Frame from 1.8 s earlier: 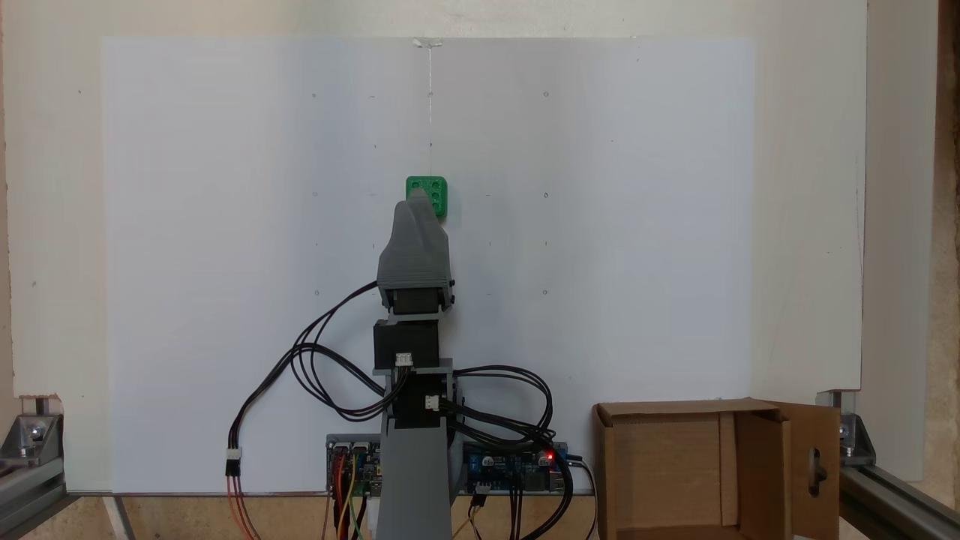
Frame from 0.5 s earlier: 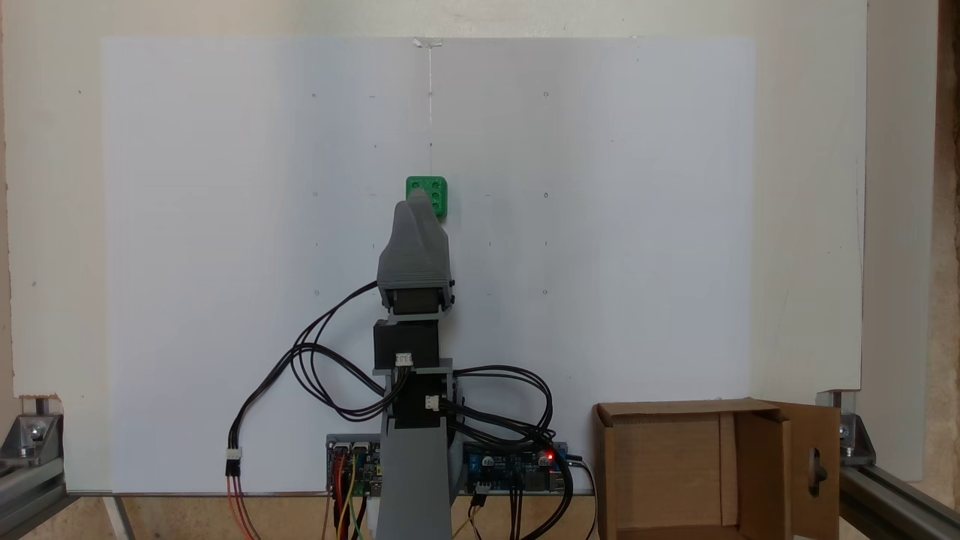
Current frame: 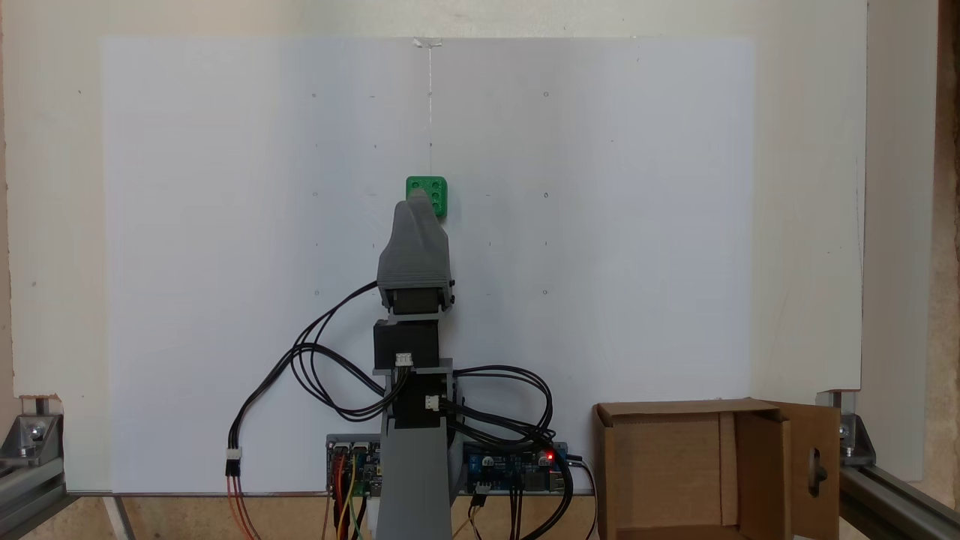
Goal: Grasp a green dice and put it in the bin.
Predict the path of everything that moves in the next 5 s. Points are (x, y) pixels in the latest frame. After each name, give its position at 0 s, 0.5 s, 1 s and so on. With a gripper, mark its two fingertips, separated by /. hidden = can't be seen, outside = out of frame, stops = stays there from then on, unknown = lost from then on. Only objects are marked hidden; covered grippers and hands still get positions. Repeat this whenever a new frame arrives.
gripper: (406, 210)/(414, 207) (427, 146)/(433, 172) (406, 165)/(414, 218) (412, 165)/(418, 226) (428, 155)/(423, 217) (423, 151)/(419, 213) (425, 154)/(421, 214) stops

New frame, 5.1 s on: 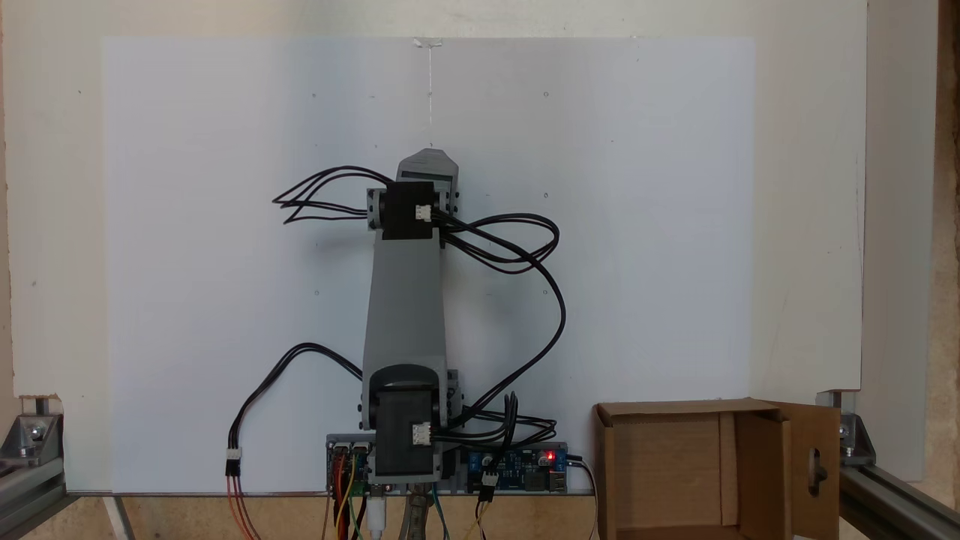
green dice: hidden hidden hidden hidden hidden hidden (650, 363) (684, 447) (691, 469) hidden (682, 498)
gripper: (433, 155)/(426, 210) (437, 155)/(430, 207) (434, 162)/(428, 206) (432, 182)/(428, 209) (453, 157)/(445, 190) (490, 174)/(476, 206) (657, 299)/(627, 318) (731, 451)/(697, 457) (755, 475)/(703, 481) (836, 430)/(757, 433) (612, 90)/(581, 153)

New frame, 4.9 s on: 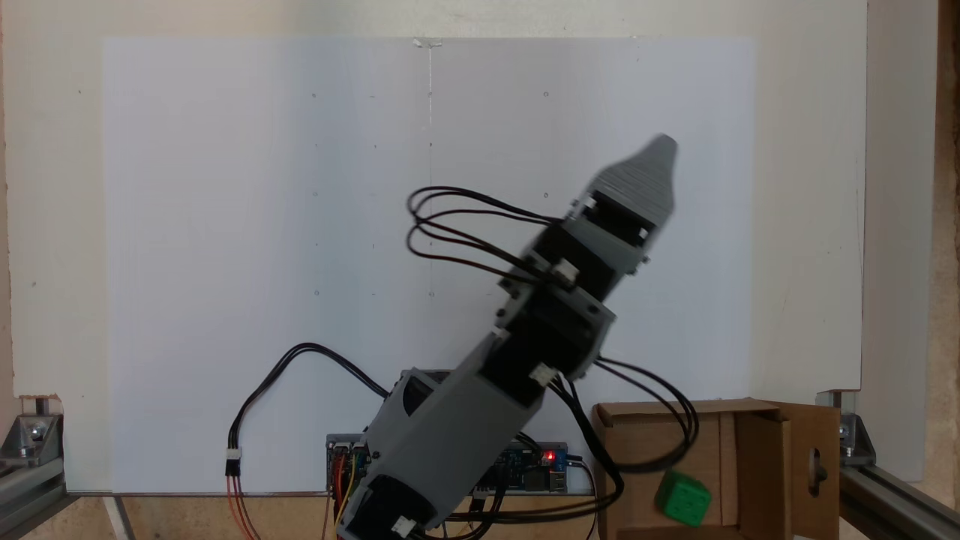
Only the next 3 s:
gripper: (690, 140)/(643, 195) (432, 67)/(434, 131) (391, 91)/(402, 128) (401, 132)/(410, 154) (411, 162)/(418, 166) (422, 187)/(428, 187) (422, 207)/(428, 203)

